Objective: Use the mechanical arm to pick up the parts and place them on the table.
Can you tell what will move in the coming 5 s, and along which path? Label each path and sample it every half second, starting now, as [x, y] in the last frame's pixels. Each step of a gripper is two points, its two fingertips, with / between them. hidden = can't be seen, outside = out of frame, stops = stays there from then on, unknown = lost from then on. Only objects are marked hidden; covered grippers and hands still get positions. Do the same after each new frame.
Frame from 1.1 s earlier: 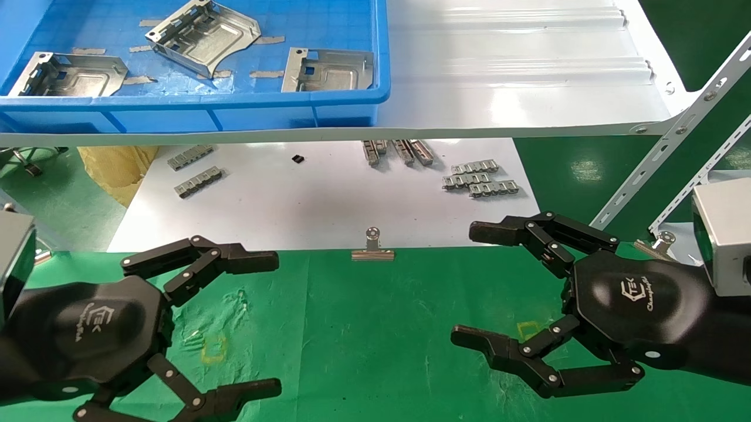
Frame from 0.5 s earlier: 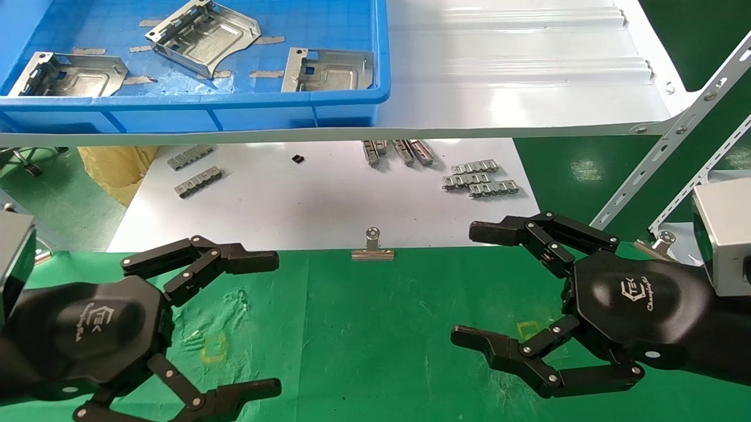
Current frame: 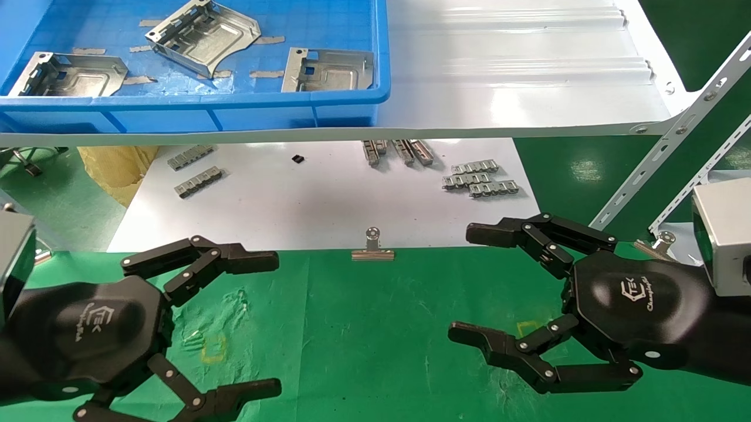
stamped metal bracket: [204, 38] [204, 38] [204, 38] [204, 38] [204, 38] [204, 38] [204, 38] [204, 38] [204, 37] [223, 38] [273, 40]
robot's left gripper: [277, 371]/[274, 267] [277, 371]/[274, 267] [277, 371]/[274, 267] [277, 351]/[272, 250] [272, 179]/[253, 106] [248, 24]/outside [205, 4]/outside [191, 20]/outside [185, 20]/[164, 9] outside outside
robot's right gripper: [458, 326]/[468, 228] [449, 309]/[458, 238] [443, 284]/[447, 257] [443, 273]/[444, 267] [443, 272]/[444, 267] [443, 274]/[444, 266] [444, 288]/[448, 253] [450, 312]/[459, 236] [459, 328]/[469, 227] stops

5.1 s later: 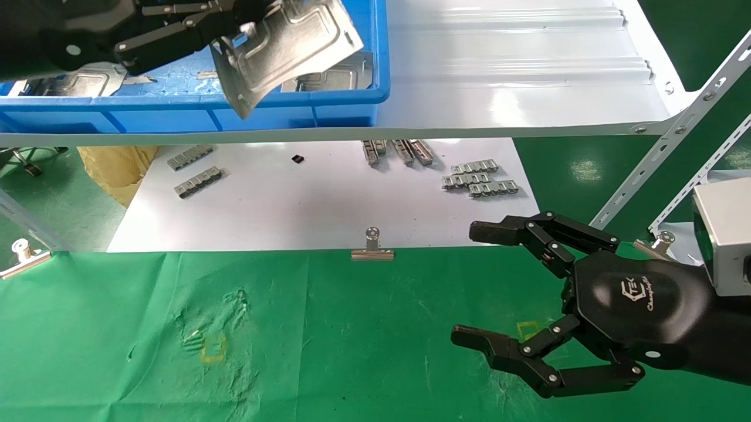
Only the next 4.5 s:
stamped metal bracket: [283, 41] [265, 195] [228, 357] [211, 356] [204, 354] stops
robot's left gripper: outside [249, 195]/[247, 184] [226, 314]/[226, 305] [210, 325]/[211, 316] [220, 315]/[220, 298] [226, 327]/[222, 289] [235, 330]/[228, 273] [253, 327]/[244, 260] [266, 330]/[258, 254] [275, 353]/[270, 260]

